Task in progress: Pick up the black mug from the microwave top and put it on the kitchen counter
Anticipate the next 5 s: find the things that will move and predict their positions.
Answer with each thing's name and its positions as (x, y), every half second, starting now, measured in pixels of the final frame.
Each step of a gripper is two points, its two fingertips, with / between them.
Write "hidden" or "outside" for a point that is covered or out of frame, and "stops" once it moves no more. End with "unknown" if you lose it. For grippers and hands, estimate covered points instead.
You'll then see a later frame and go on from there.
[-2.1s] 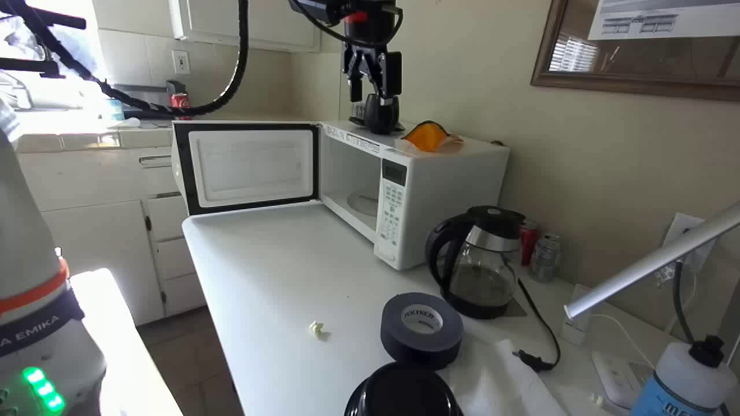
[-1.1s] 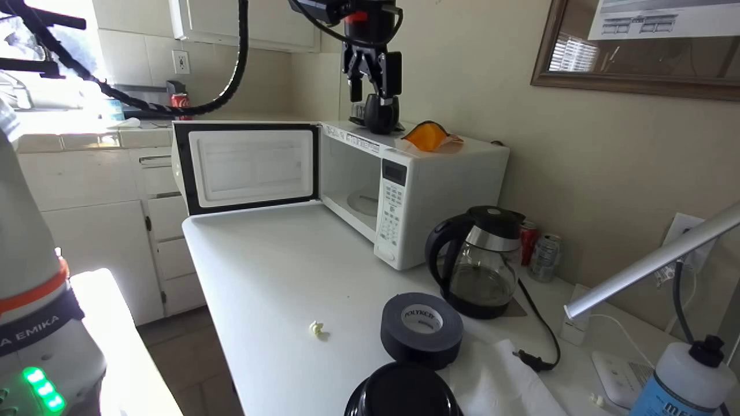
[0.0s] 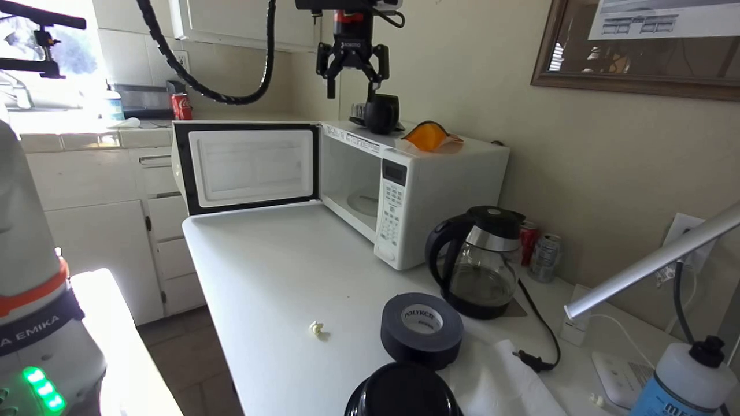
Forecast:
gripper: (371, 102)/(334, 99) (375, 98)/(337, 94) (387, 81)/(348, 79) (392, 82)/(354, 81) (396, 85)/(361, 88) (402, 94)/(371, 99) (403, 103)/(375, 109) (402, 103)/(377, 109) (403, 108)/(383, 112) (397, 111)/(391, 112) (395, 110)/(389, 112)

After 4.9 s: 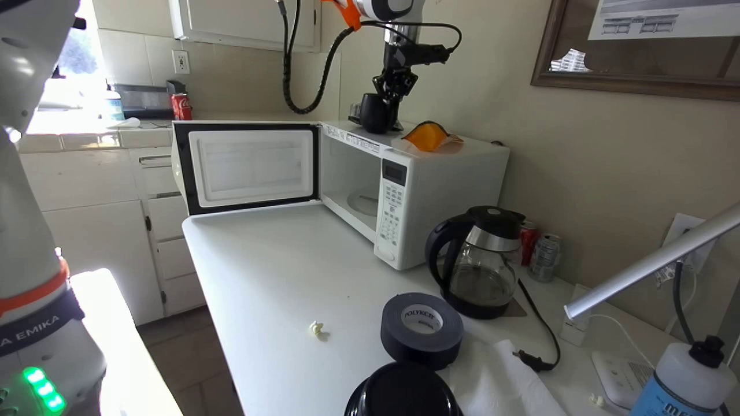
black mug: (378, 113) (386, 105) (398, 99) (389, 106) (365, 117) (338, 137) (337, 160) (350, 184) (358, 213) (366, 243) (365, 247)
gripper: (395, 111)/(389, 112) (403, 102)/(397, 103) (416, 96)/(409, 97) (407, 102)/(400, 102) (380, 114)/(372, 115) (351, 135)/(342, 136) (344, 162)/(334, 163) (354, 192)/(343, 191) (356, 219)/(346, 217) (364, 249)/(354, 247) (362, 253)/(353, 251)

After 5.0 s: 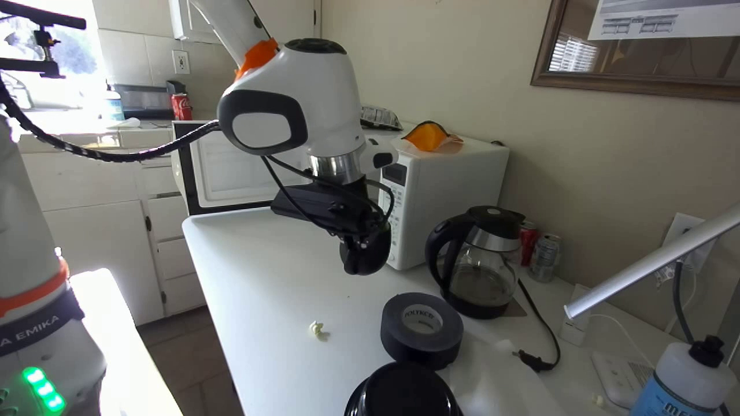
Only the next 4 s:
black mug: (365, 247) (372, 259) (371, 265) (370, 270) (373, 275) stops
gripper: (362, 253)/(353, 251) (368, 265)/(358, 264) (361, 266)/(352, 265) (363, 274)/(354, 272) (367, 287)/(358, 286) (382, 289)/(360, 285) (374, 284)/(334, 279) (361, 264)/(321, 261) (352, 277)/(311, 275)

